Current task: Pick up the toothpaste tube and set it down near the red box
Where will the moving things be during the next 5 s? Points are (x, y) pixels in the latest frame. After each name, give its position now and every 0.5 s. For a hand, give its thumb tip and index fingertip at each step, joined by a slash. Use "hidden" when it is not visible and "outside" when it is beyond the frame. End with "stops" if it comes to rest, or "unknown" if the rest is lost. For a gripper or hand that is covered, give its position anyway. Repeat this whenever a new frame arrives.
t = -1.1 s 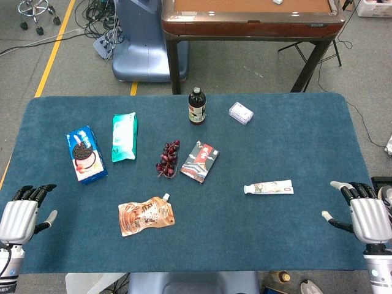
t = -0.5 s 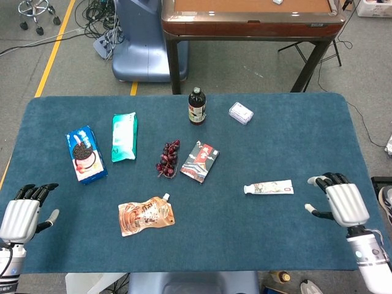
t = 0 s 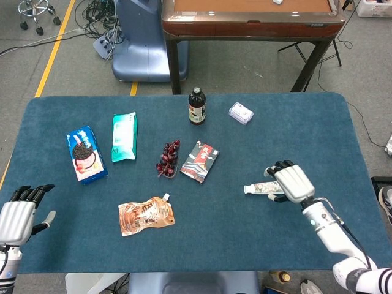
white floral toothpaste tube: (269, 187) (269, 187) (269, 187) (270, 187) (268, 188) (253, 188) (228, 187) (205, 188) (194, 190) (192, 192) (191, 193)
left robot hand: (53, 213)/(54, 186) (51, 214)/(51, 187) (51, 214)/(51, 188) (49, 214)/(49, 188) (53, 213)/(54, 187) (77, 209)/(86, 183) (112, 208)/(132, 184) (137, 212)/(163, 190) (147, 214)/(175, 195) stops
right robot hand: (269, 196)/(265, 174) (263, 195)/(258, 176) (263, 195)/(259, 179) (264, 194)/(261, 180) (263, 193)/(259, 181) (249, 191)/(243, 180) (226, 191)/(217, 180) (205, 192)/(195, 181) (195, 194)/(184, 184) (193, 196)/(182, 185) (191, 196)/(180, 186)

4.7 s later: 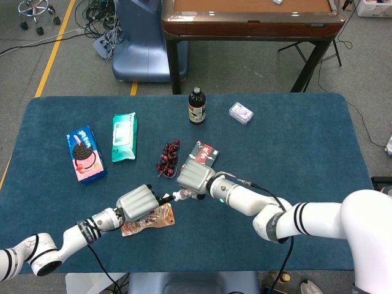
white floral toothpaste tube: (192, 192) (191, 193) (191, 192) (189, 191) (186, 191) (187, 190) (199, 186) (204, 189) (205, 193) (197, 195) (192, 195)
left robot hand: (149, 214)/(175, 197) (150, 215)/(175, 198) (151, 213)/(176, 196) (152, 213)/(176, 196) (151, 212)/(172, 197) (149, 212)/(171, 195) (135, 208)/(159, 186) (120, 199)/(142, 176) (115, 195)/(135, 171) (115, 194)/(135, 170) (103, 190)/(119, 163)
right robot hand: (192, 196)/(182, 186) (190, 196)/(179, 186) (187, 195)/(177, 184) (185, 194)/(174, 183) (182, 195)/(171, 183) (182, 195)/(171, 182) (192, 191)/(184, 175) (198, 193)/(194, 175) (201, 197)/(198, 180) (203, 199)/(195, 175) (229, 188)/(217, 154)

